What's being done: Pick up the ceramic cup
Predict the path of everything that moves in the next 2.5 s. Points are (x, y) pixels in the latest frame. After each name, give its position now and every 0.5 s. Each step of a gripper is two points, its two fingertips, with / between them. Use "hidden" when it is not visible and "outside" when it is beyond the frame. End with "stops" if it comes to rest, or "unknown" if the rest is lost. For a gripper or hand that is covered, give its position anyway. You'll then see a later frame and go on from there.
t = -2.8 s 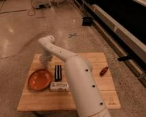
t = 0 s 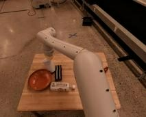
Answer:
white cup: (49, 65) (50, 65) (50, 65) (51, 61) (50, 60) (50, 59)
robot's right gripper: (48, 62)/(44, 59) (47, 61)/(46, 60) (47, 59)/(46, 59) (48, 56)/(47, 55) (47, 55)/(47, 54) (47, 54)/(46, 54)

